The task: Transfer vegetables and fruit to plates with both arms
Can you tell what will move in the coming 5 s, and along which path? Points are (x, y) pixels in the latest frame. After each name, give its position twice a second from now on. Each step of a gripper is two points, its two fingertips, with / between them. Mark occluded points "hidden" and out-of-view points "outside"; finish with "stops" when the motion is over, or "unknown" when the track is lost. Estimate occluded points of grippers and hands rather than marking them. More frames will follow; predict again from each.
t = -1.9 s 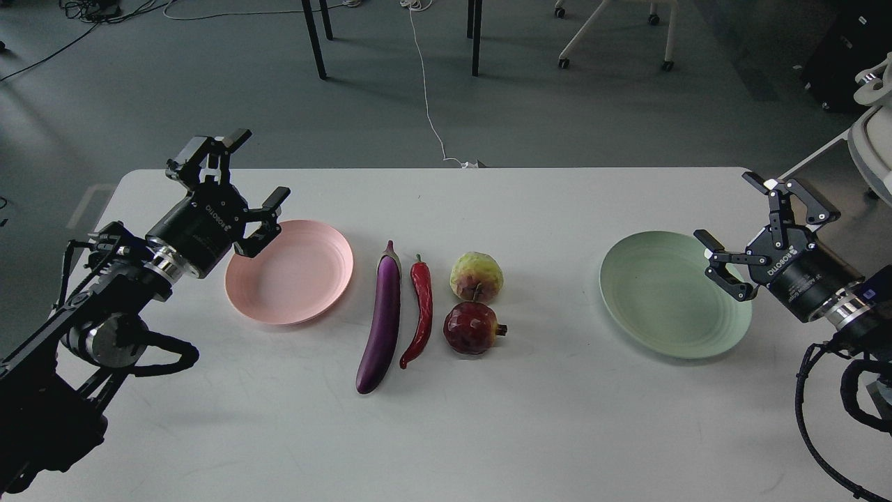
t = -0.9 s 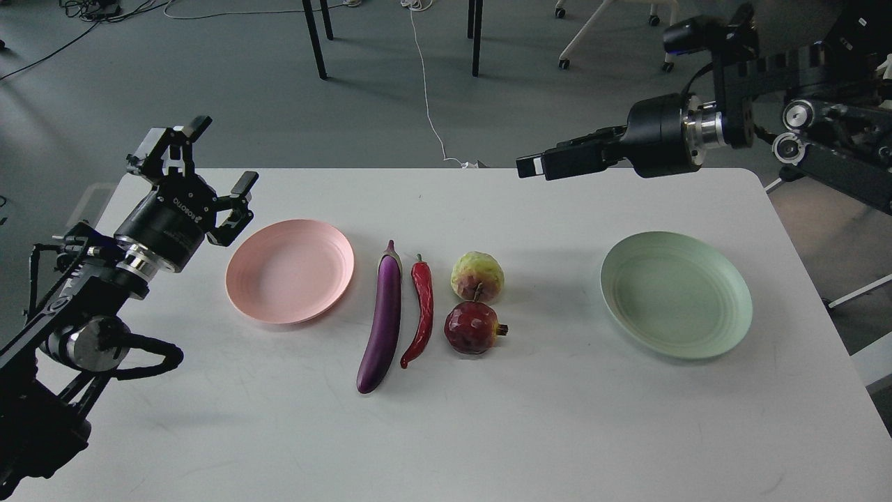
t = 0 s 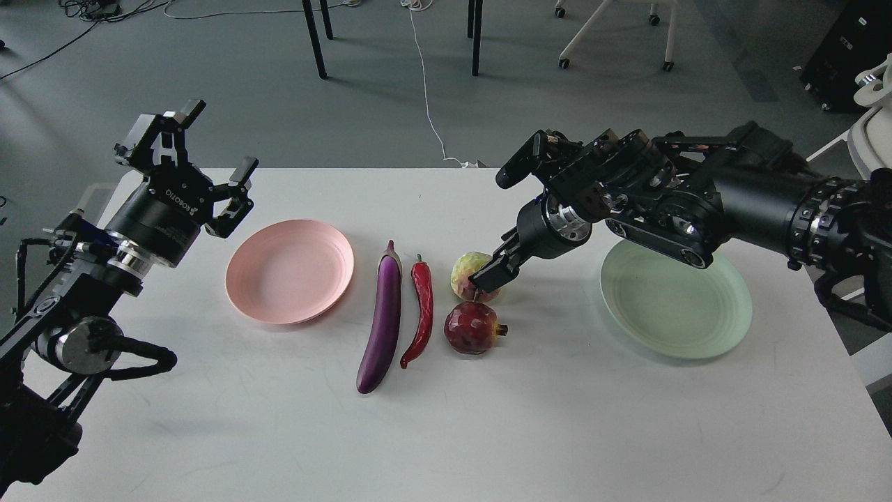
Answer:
yellow-green peach: (477, 278) (477, 278) (477, 278) (476, 276) (524, 265) (659, 251) (710, 270) (714, 276) (707, 276) stops
robot's left gripper: (204, 105)/(256, 158) (201, 104)/(254, 157) (196, 98)/(251, 152) (193, 100)/(247, 154) (168, 90)/(228, 144) (180, 105)/(239, 158) (181, 109)/(241, 162) (169, 109)/(231, 162) (164, 114)/(226, 166) (159, 116)/(222, 168) (155, 118)/(218, 169)
robot's right gripper: (474, 283)/(505, 247) (460, 273)/(491, 236) (466, 283)/(496, 248) (475, 281)/(491, 263) (499, 231)/(513, 214) (698, 240)/(715, 224) (695, 269)/(731, 237) (607, 255)/(638, 218) (498, 333)/(521, 290) (449, 341)/(470, 297) (446, 350)/(467, 308)

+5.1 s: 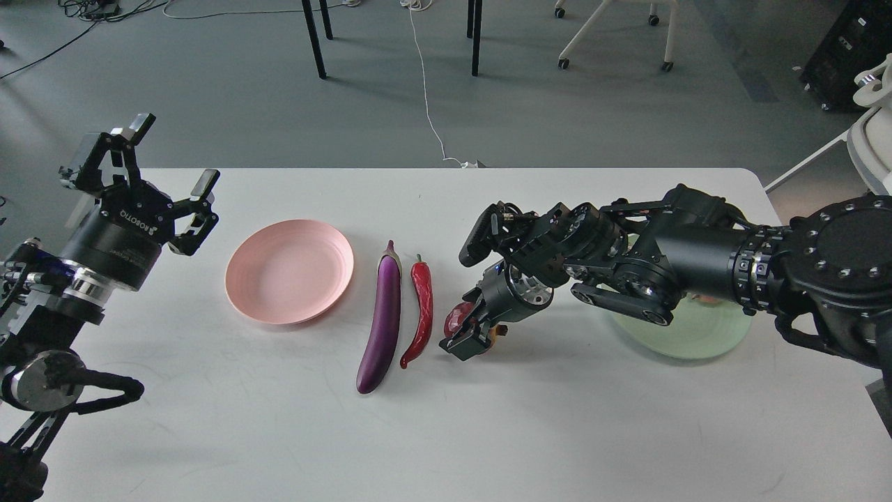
dark red pomegranate: (471, 328) (491, 314) (612, 261) (663, 282) (637, 294) (642, 289) (663, 297) (648, 284) stops
robot's left gripper: (154, 118)/(218, 170) (146, 117)/(209, 168) (153, 118)/(215, 171) (159, 118)/(218, 172) (175, 123)/(224, 177) (277, 156)/(278, 190) (417, 246)/(380, 219) (447, 276)/(412, 240) (431, 284)/(389, 258) (407, 306)/(366, 284) (413, 313)/(372, 292)
robot's right gripper: (446, 348)/(467, 308) (472, 323)/(481, 305) (593, 267)/(606, 251) (641, 289)/(667, 265) (625, 243)/(662, 220) (649, 65)/(633, 123) (783, 91)/(723, 136) (803, 98)/(740, 143) (811, 96)/(748, 142) (820, 99)/(757, 146) (822, 103)/(759, 149)

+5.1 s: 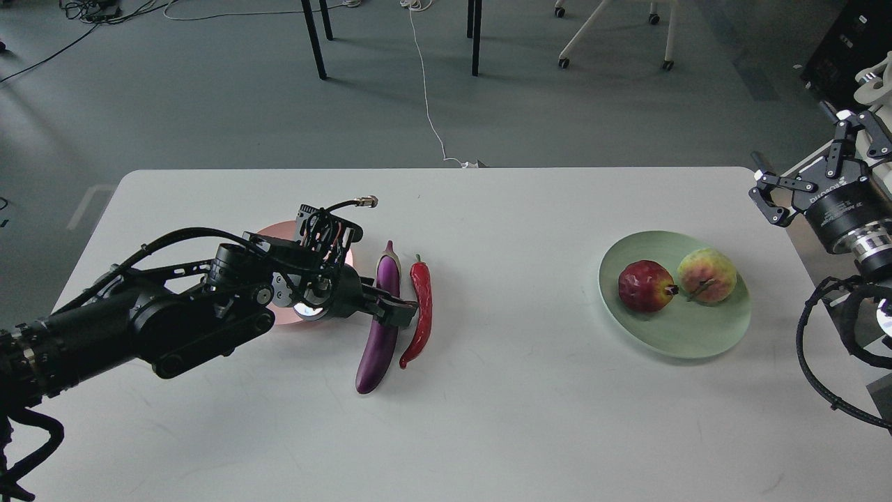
purple eggplant: (382, 319) (386, 321) (381, 305) (351, 277) (306, 275) (295, 275) (292, 276) (289, 276) stops
red chili pepper: (421, 311) (421, 311) (421, 311) (421, 311) (421, 311) (421, 311) (421, 311) (421, 311) (416, 300) (402, 269) (381, 243)
robot's left gripper: (411, 313)/(374, 294) (401, 307)/(385, 301) (396, 290)/(383, 287) (334, 222)/(317, 221) (286, 249)/(244, 247) (350, 196)/(305, 186) (460, 269)/(415, 252) (443, 303)/(399, 285) (444, 303)/(406, 288) (421, 292)/(412, 289) (396, 229)/(386, 229)
robot's right gripper: (822, 105)/(759, 151) (821, 108)/(758, 154) (821, 110)/(759, 156) (818, 110)/(756, 156) (814, 113)/(753, 159) (813, 114)/(753, 161) (830, 127)/(771, 173) stops

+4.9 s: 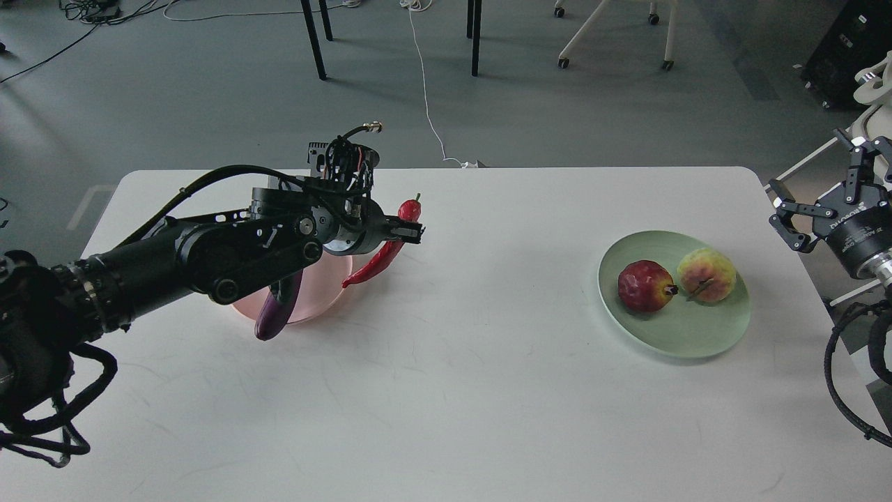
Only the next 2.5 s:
red chili pepper: (390, 244) (333, 240) (245, 236) (244, 254) (254, 262) (263, 270)
robot's left gripper: (411, 235)/(401, 234) (355, 226)/(345, 227) (267, 219)/(256, 221) (278, 235)/(227, 245) (319, 63)/(299, 108) (292, 79)/(323, 136)
robot's right gripper: (836, 132)/(776, 178) (830, 133)/(771, 180) (826, 137)/(768, 183) (827, 137)/(768, 183) (828, 98)/(765, 149) (744, 55)/(687, 112)

